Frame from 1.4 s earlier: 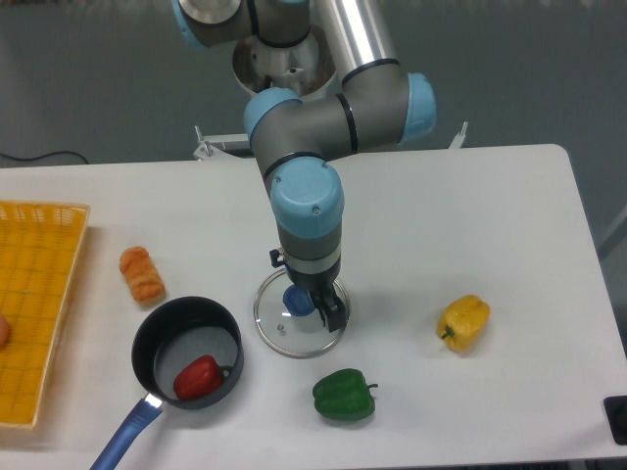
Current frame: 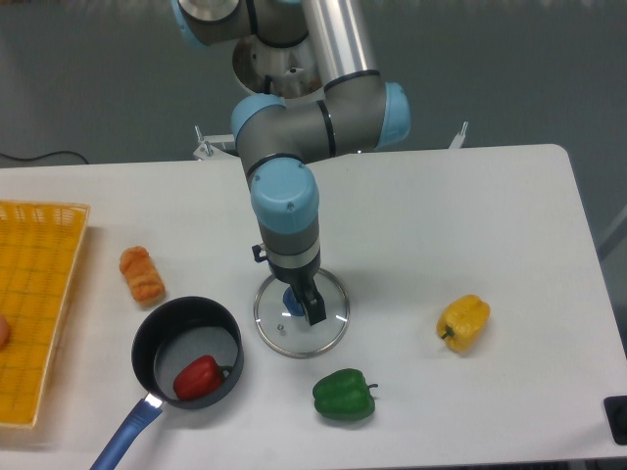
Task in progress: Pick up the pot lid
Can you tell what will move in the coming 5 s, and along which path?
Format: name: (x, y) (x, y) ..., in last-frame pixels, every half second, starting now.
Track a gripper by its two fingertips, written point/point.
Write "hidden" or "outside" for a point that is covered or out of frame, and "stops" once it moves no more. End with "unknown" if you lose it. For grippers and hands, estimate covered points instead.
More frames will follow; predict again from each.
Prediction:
glass pot lid with blue knob: (302, 311) (302, 311) (302, 311) (302, 311) (302, 311) (301, 308) (301, 307) (302, 305) (303, 299) (303, 284) (303, 275)
gripper: (311, 315)/(289, 271) (302, 314)/(282, 270) (302, 316)/(282, 272) (307, 323)/(288, 280) (307, 323)/(288, 280) (305, 319)/(289, 284) (305, 317)/(291, 287) (305, 315)/(292, 287) (307, 311)/(293, 282) (307, 289)/(293, 260) (308, 284)/(293, 254)

